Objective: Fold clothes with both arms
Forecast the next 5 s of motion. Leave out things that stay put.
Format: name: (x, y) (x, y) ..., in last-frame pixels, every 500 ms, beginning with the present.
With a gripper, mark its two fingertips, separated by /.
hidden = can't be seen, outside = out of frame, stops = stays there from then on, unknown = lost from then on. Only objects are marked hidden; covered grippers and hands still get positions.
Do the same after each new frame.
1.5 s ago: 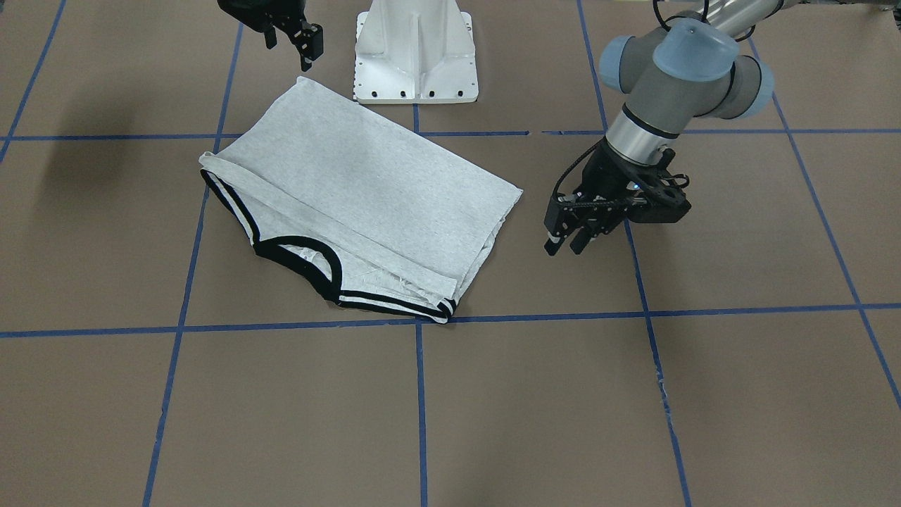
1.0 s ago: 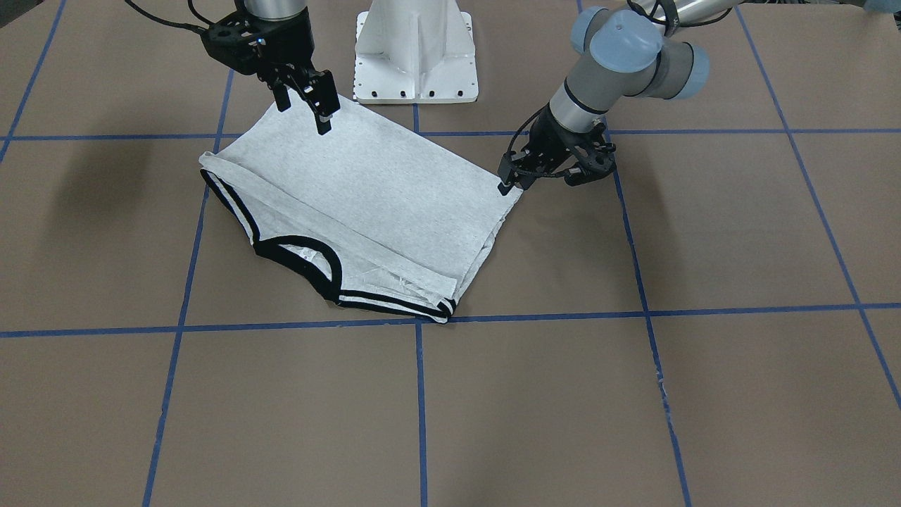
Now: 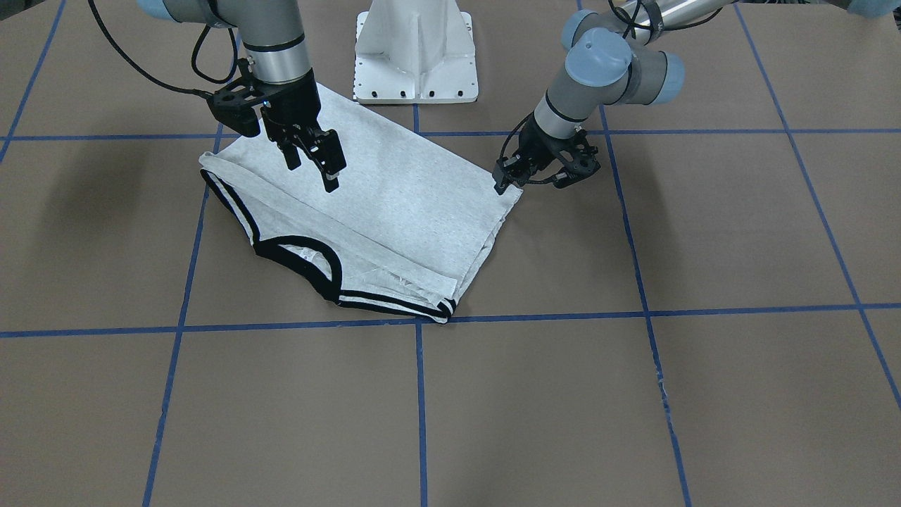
grey T-shirt with black trim: (365, 203) (365, 203) (366, 203) (381, 218) (413, 249) (444, 281) (454, 292) stops
robot's left gripper: (517, 186)/(497, 194) (518, 183)/(499, 192) (515, 187)/(508, 191) (523, 198)/(523, 198) (555, 252)/(554, 252) (584, 351)/(583, 352) (574, 399)/(573, 400) (593, 368)/(568, 376) (609, 346)/(585, 353) (600, 336)/(575, 343) (592, 332)/(568, 338)
robot's right gripper: (332, 191)/(297, 170) (333, 199)/(298, 178) (331, 202)/(296, 181) (328, 206)/(294, 184) (327, 207)/(293, 185) (329, 209)/(294, 187) (339, 220)/(305, 200) (355, 220)/(313, 208) (373, 195)/(323, 196) (387, 176)/(338, 183) (395, 158)/(349, 168)

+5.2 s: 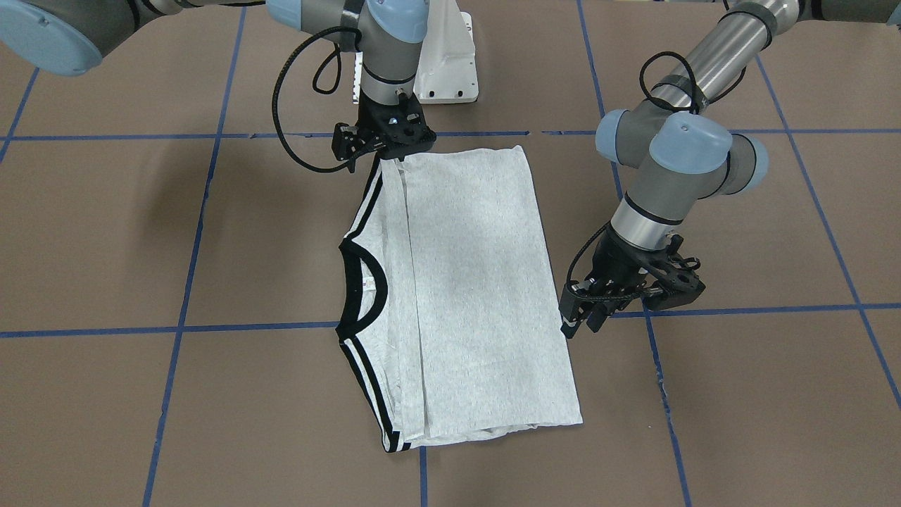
robot's right gripper: (397, 159)/(352, 170) (401, 169)/(358, 180) (406, 172)/(364, 182) (405, 173)/(363, 183) (402, 174)/(361, 183) (396, 174)/(355, 183) (358, 176)/(315, 186) (328, 166)/(283, 176) (368, 178)/(325, 190) (403, 187)/(360, 196) (403, 184)/(361, 193)

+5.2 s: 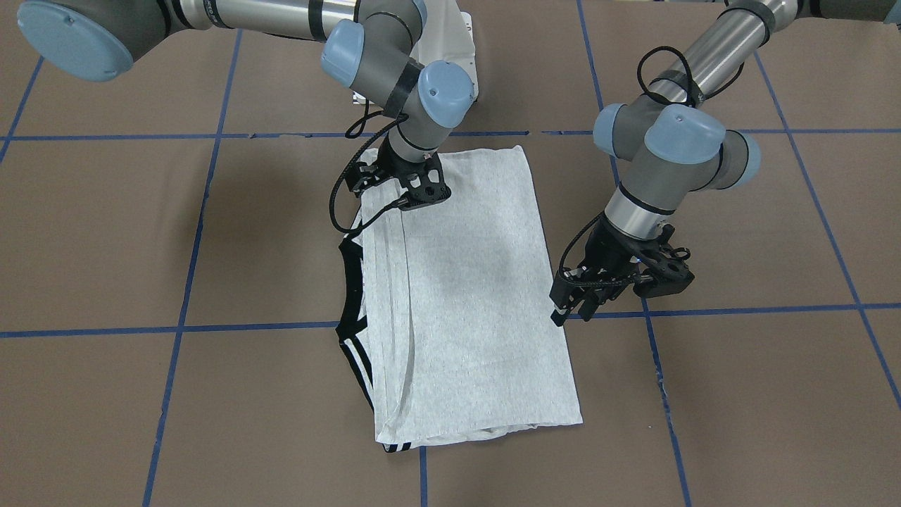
robot's right gripper: (400, 185)/(358, 194) (387, 189)/(346, 197) (343, 192)/(299, 202) (360, 207)/(313, 218) (396, 267)/(348, 279) (392, 313)/(342, 325) (373, 334)/(318, 345) (401, 273)/(347, 270) (414, 229)/(370, 215) (408, 190)/(371, 175) (399, 179)/(366, 162)

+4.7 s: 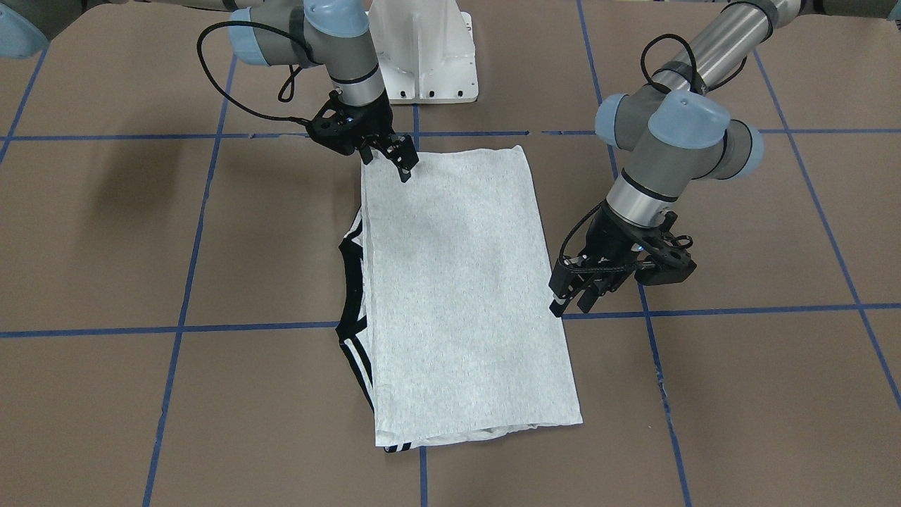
robot's left gripper: (581, 312)/(555, 315) (580, 311)/(554, 315) (583, 308)/(557, 311) (584, 307)/(558, 310) (584, 306)/(558, 309) (583, 306)/(558, 309) (584, 306)/(558, 309) (585, 302)/(559, 305) (555, 247)/(529, 252) (519, 179)/(495, 189) (522, 148)/(493, 164)
robot's right gripper: (405, 180)/(370, 164) (395, 180)/(362, 162) (394, 182)/(361, 164) (395, 184)/(363, 166) (392, 182)/(369, 170) (388, 176)/(386, 175) (394, 176)/(392, 175) (393, 171)/(391, 170) (380, 165)/(378, 164) stops

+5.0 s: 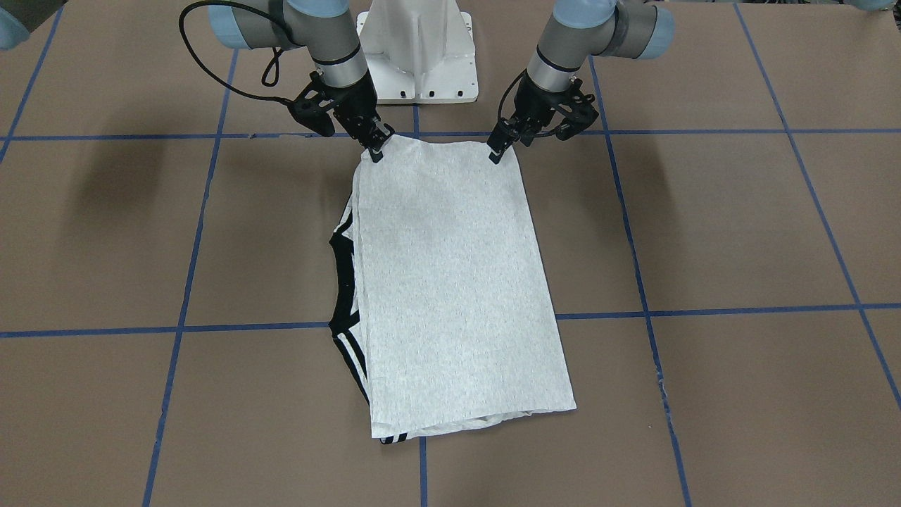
grey T-shirt with black trim: (448, 290) (448, 290) (448, 290) (444, 284) (438, 270) (431, 257) (435, 282) (439, 307) (439, 313) stops
robot's left gripper: (522, 148)/(493, 163) (519, 140)/(492, 157) (513, 141)/(495, 153) (507, 146)/(506, 147) (492, 120)/(491, 120) (489, 130)/(488, 130) (516, 175)/(515, 175) (532, 214)/(531, 214) (536, 270)/(535, 270) (546, 290)/(545, 291) (570, 328)/(565, 331)
robot's right gripper: (378, 161)/(376, 160) (377, 161)/(375, 160) (378, 160)/(375, 159) (378, 160)/(376, 159) (366, 144)/(365, 143) (363, 134)/(362, 133) (361, 206)/(360, 204) (384, 281)/(383, 279) (384, 320)/(382, 318) (389, 344)/(387, 342) (382, 367)/(368, 350)

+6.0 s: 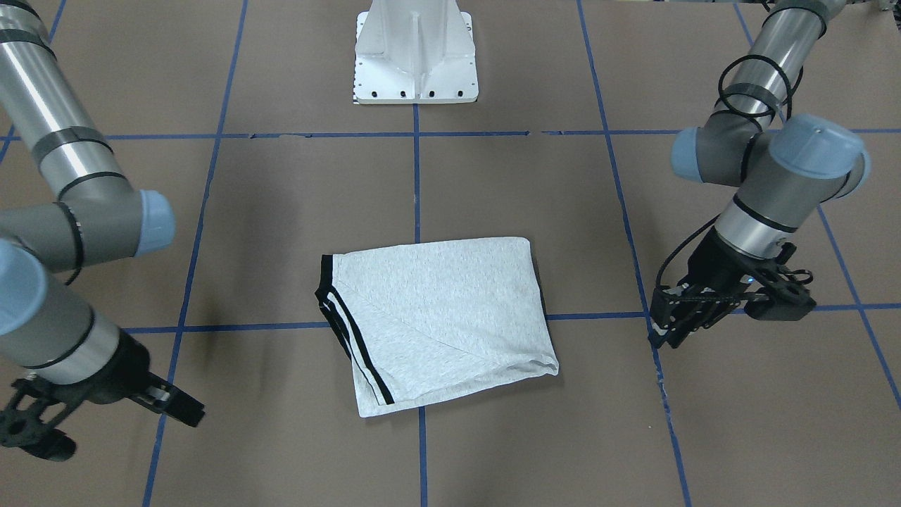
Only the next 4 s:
robot's left gripper: (665, 347)/(648, 348) (822, 326)/(801, 320) outside/(898, 271) outside outside outside outside outside outside
robot's right gripper: (209, 421)/(161, 397) (5, 376)/outside outside outside outside outside outside stops

